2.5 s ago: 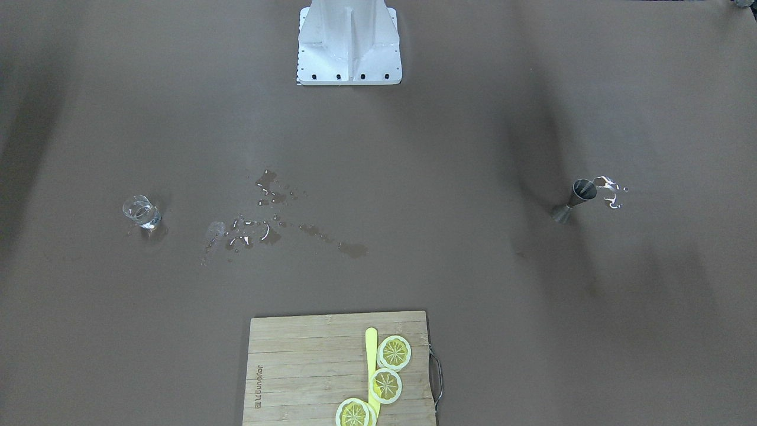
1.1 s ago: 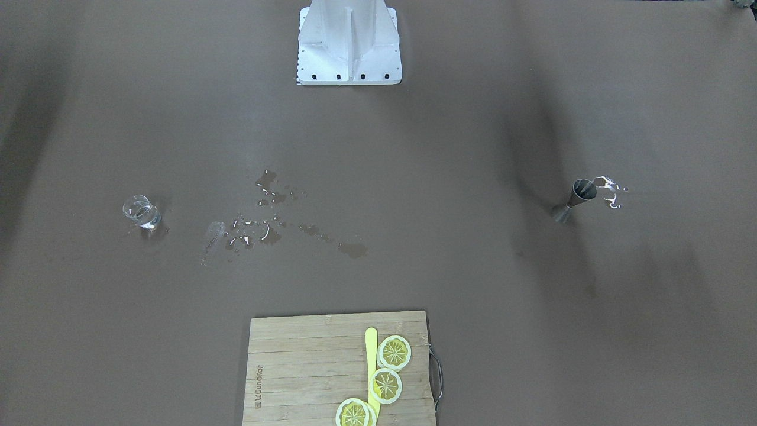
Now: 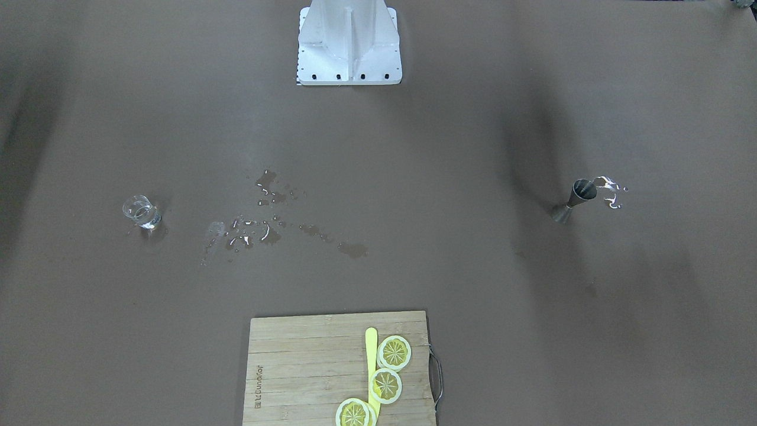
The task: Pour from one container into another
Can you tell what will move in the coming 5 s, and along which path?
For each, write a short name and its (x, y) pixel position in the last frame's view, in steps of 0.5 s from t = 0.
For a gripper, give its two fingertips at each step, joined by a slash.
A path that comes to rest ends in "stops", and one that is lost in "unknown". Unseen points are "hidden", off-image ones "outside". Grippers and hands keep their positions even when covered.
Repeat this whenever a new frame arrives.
robot's left gripper: outside outside outside (746, 153)/(707, 157) (677, 142)/(640, 149) (626, 148)/(588, 151) (599, 145)/(562, 147) (587, 141)/(548, 143) (583, 152)/(545, 155) (585, 172)/(547, 176) (592, 185)/(553, 191)
robot's right gripper: outside outside outside outside outside (2, 181)/outside (33, 180)/(6, 218) (41, 187)/(16, 226) (46, 193)/(22, 231) (89, 194)/(71, 229) (106, 194)/(89, 227)

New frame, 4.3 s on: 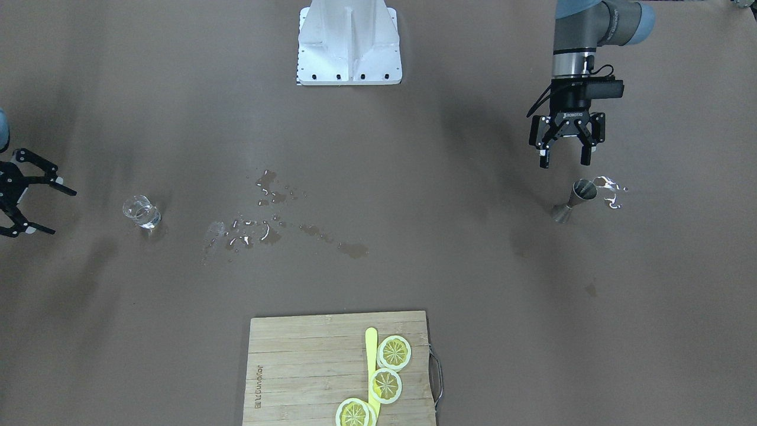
metal jigger: (574, 200) (574, 200) (574, 200) (574, 200) (570, 198) (562, 193) (553, 189) (498, 190) (422, 185) (377, 172) (351, 155)
robot's left gripper: (583, 166)/(545, 169) (591, 179)/(552, 184) (583, 198)/(546, 204) (585, 204)/(551, 209) (583, 209)/(562, 212) (578, 206)/(569, 207) (562, 201)/(552, 201) (496, 205)/(486, 202) (430, 208)/(421, 202) (359, 189)/(351, 181) (343, 170)/(337, 161)
robot's right gripper: (73, 195)/(52, 230) (103, 193)/(85, 227) (107, 193)/(91, 225) (105, 189)/(89, 221) (113, 198)/(97, 230) (126, 206)/(112, 237) (131, 205)/(117, 236) (140, 207)/(125, 238) (146, 207)/(132, 237) (149, 207)/(135, 237) (154, 206)/(139, 236)

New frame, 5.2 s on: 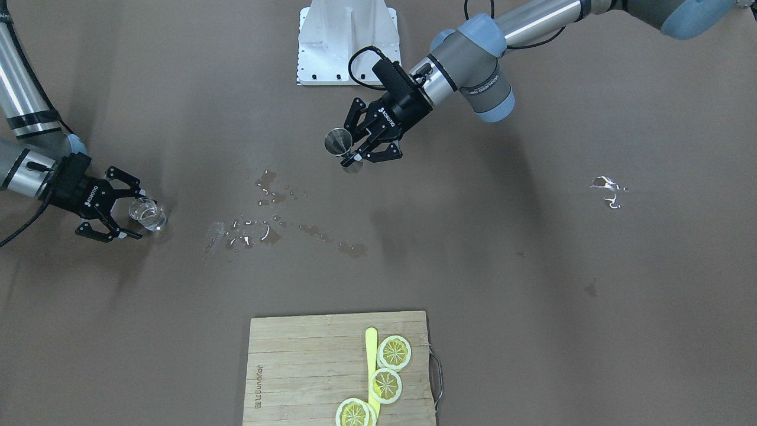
small clear glass cup: (148, 214) (147, 215) (147, 216) (146, 216) (146, 217) (145, 217) (142, 215) (135, 212) (134, 208) (138, 203) (145, 200)
robot's left gripper: (342, 167)/(336, 159) (341, 170)/(335, 162) (339, 169)/(332, 161) (339, 169)/(333, 161) (341, 171)/(334, 163) (342, 172)/(335, 164) (344, 176)/(338, 168) (346, 180)/(340, 173) (342, 183)/(336, 175) (328, 177)/(322, 169) (332, 176)/(325, 169)
robot's right gripper: (155, 206)/(141, 236) (158, 207)/(144, 237) (159, 211)/(142, 241) (163, 211)/(145, 241) (166, 211)/(148, 240) (161, 215)/(149, 235) (160, 212)/(148, 231) (153, 209)/(141, 228) (147, 206)/(136, 226) (154, 198)/(147, 219) (163, 195)/(160, 216)

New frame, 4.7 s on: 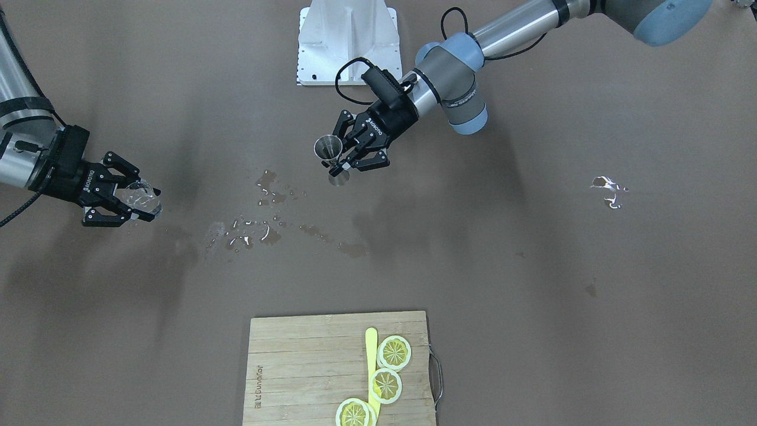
small clear glass cup: (141, 201) (148, 198) (155, 195) (165, 191) (184, 184) (203, 177) (221, 169) (237, 160) (253, 151) (268, 143) (274, 141)
robot's right gripper: (159, 196)/(154, 217) (169, 191)/(167, 213) (175, 190)/(173, 212) (182, 191)/(179, 214) (196, 192)/(194, 216) (217, 190)/(216, 215) (241, 164)/(240, 189) (254, 143)/(254, 169) (266, 142)/(264, 167) (279, 145)/(277, 169) (284, 146)/(281, 169)

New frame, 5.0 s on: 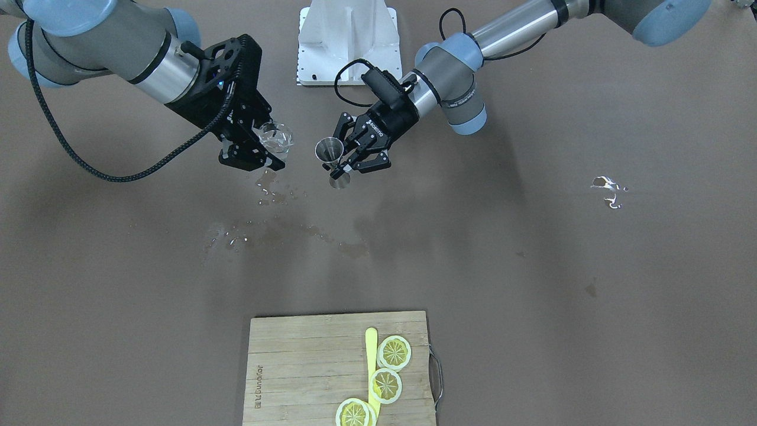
small clear glass cup: (274, 141) (272, 140) (273, 139) (280, 137) (287, 135) (293, 136) (298, 137) (302, 137) (304, 134) (308, 132) (311, 130)
robot's right gripper: (284, 146)/(281, 169) (277, 145)/(275, 167) (277, 145)/(275, 167) (282, 141)/(280, 164) (291, 138)/(290, 161) (296, 140)/(294, 163) (303, 144)/(301, 167) (304, 142)/(302, 166) (304, 138)/(301, 161) (308, 137)/(305, 160) (311, 136)/(307, 158)

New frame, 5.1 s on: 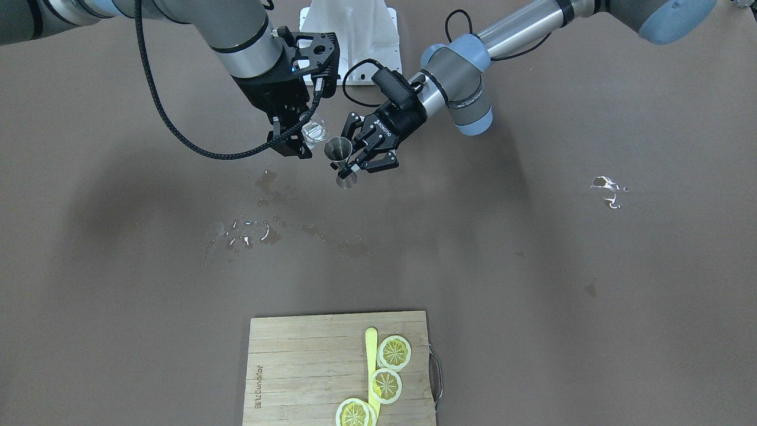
metal jigger: (342, 161) (342, 161) (342, 161) (342, 161) (342, 162) (343, 162) (343, 163) (343, 163) (344, 165) (351, 172) (357, 180)
small clear glass cup: (312, 130) (317, 128) (314, 125) (312, 124) (315, 126) (318, 128) (304, 123) (289, 118) (269, 117) (226, 131) (182, 145)
robot's left gripper: (338, 178)/(332, 171) (338, 178)/(332, 171) (338, 179)/(332, 171) (339, 178)/(332, 171) (339, 179)/(333, 171) (339, 179)/(333, 172) (339, 179)/(333, 172) (339, 179)/(333, 172) (340, 180)/(334, 173) (345, 187)/(339, 180) (356, 198)/(349, 191)
robot's right gripper: (311, 135)/(307, 158) (314, 133)/(311, 155) (308, 134)/(304, 156) (308, 129)/(304, 152) (313, 132)/(309, 154) (313, 132)/(309, 155) (316, 126)/(313, 148) (308, 116)/(304, 139) (272, 122)/(268, 144) (223, 133)/(217, 157) (193, 153)/(186, 177)

